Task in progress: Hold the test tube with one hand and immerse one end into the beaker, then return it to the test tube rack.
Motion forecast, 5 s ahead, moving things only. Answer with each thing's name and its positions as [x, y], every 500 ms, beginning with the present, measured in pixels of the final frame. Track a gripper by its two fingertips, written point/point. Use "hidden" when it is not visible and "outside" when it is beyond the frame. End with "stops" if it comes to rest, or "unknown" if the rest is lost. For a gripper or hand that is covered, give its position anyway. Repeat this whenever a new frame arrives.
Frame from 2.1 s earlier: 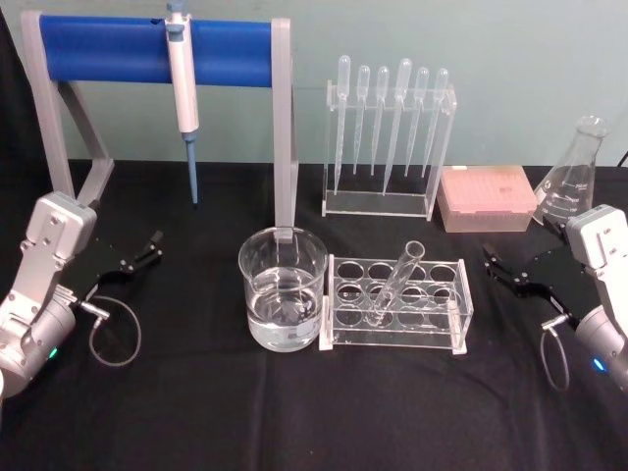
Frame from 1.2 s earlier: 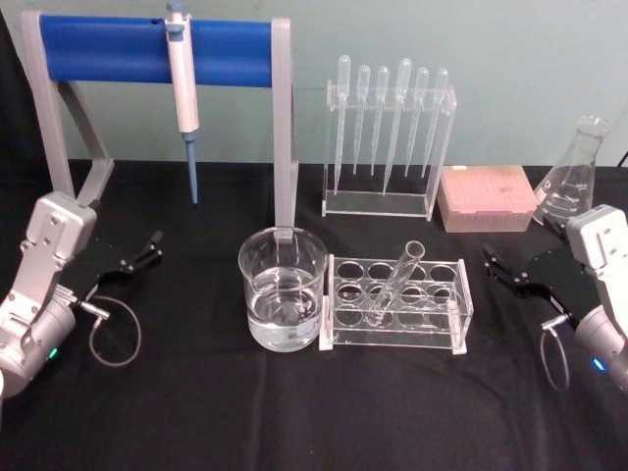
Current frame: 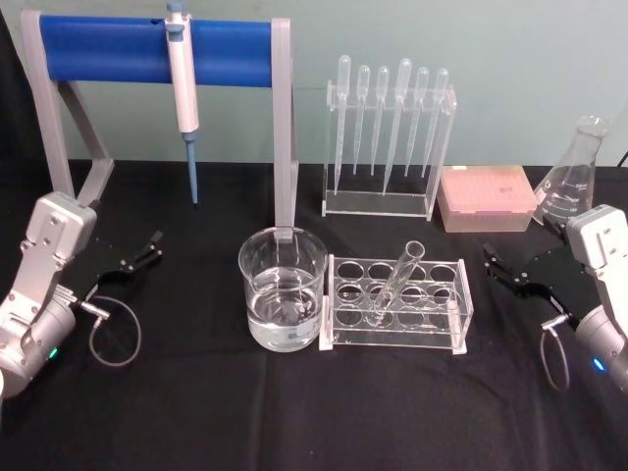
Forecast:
robot's right gripper: [488, 253]/[544, 223] [488, 253]/[544, 223] [488, 253]/[544, 223] [488, 253]/[544, 223] [488, 253]/[544, 223] [488, 253]/[544, 223] [488, 253]/[544, 223] [498, 237]/[557, 207] [507, 258]/[565, 221] [481, 318]/[529, 272] [420, 314]/[465, 266]

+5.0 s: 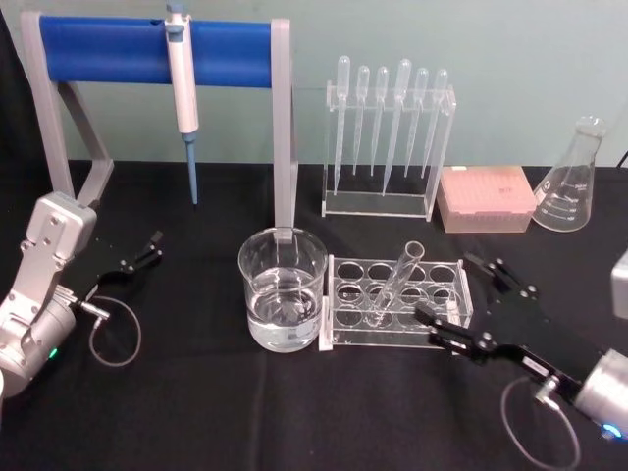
clear glass test tube: [394, 285] [394, 285] [394, 285] [394, 285] [395, 284] [396, 278] [400, 251] [401, 212] [398, 193] stops
robot's right gripper: [420, 314]/[465, 266] [381, 290]/[426, 243] [372, 286]/[418, 242] [378, 279]/[413, 246] [391, 269]/[404, 256] [392, 267]/[403, 257] [392, 235]/[402, 224] [398, 184]/[408, 172] [391, 164]/[401, 153] stops

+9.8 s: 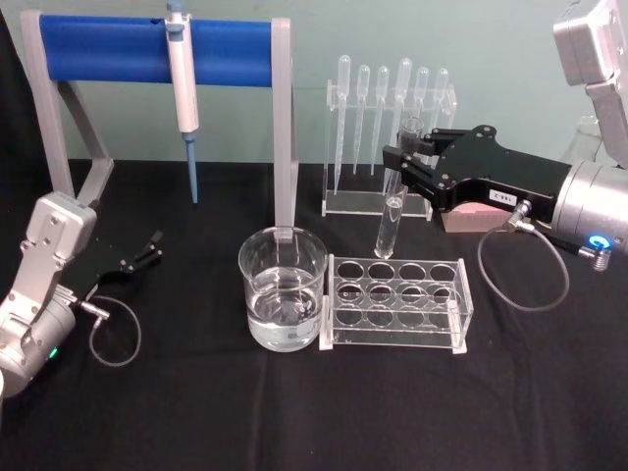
clear glass test tube: [397, 188] [397, 188] [397, 188] [397, 188] [397, 188] [397, 188] [397, 188] [397, 188] [393, 181] [357, 181] [313, 183]
robot's right gripper: [390, 160]/[401, 148] [390, 160]/[401, 148] [390, 160]/[401, 148] [390, 160]/[401, 148] [390, 160]/[401, 148] [390, 160]/[401, 148] [390, 160]/[401, 148] [390, 160]/[401, 148] [388, 155]/[398, 143] [337, 112]/[347, 99] [296, 146]/[306, 133]

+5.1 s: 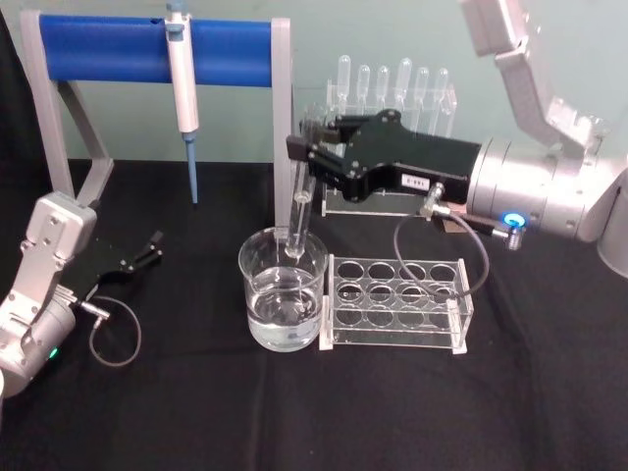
clear glass test tube: [304, 184] [299, 208] [294, 232] [291, 247] [289, 257] [291, 262] [295, 266] stops
robot's right gripper: [295, 153]/[304, 140] [286, 189]/[295, 176] [280, 210]/[289, 198] [281, 222]/[290, 211] [279, 234]/[287, 222] [281, 241]/[289, 229] [285, 247]/[293, 235] stops

